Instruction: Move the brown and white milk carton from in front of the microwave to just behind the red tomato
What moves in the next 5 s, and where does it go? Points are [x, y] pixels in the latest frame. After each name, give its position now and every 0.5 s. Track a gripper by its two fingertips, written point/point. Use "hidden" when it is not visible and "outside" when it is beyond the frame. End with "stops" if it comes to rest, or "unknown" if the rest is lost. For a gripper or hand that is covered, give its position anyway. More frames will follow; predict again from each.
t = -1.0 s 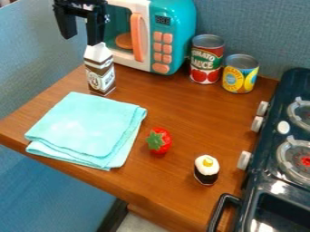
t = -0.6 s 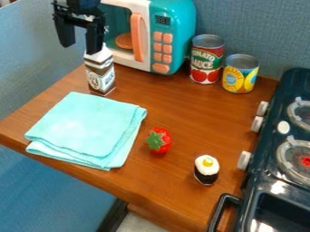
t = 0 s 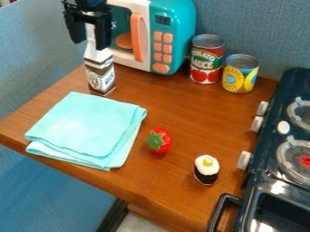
brown and white milk carton: [99, 70] [99, 70] [99, 70] [99, 70] [101, 71] [103, 71] [116, 64] [145, 58] [157, 65] [164, 75] [170, 92]
black robot gripper: [79, 41]/[102, 48] [79, 35]/[100, 42] [75, 38]/[96, 46] [79, 40]/[100, 48] [84, 47]/[105, 55] [89, 56]/[110, 64] [100, 51]/[122, 57] [128, 45]/[150, 52] [141, 51]/[162, 59] [150, 60]/[170, 69] [156, 77]/[176, 88]

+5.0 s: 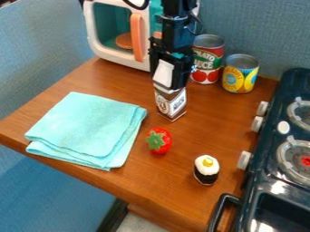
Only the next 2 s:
black robot gripper: [156, 77]/[176, 88] [155, 80]/[179, 89] [154, 69]/[180, 76] [137, 42]/[159, 45] [106, 28]/[130, 36]

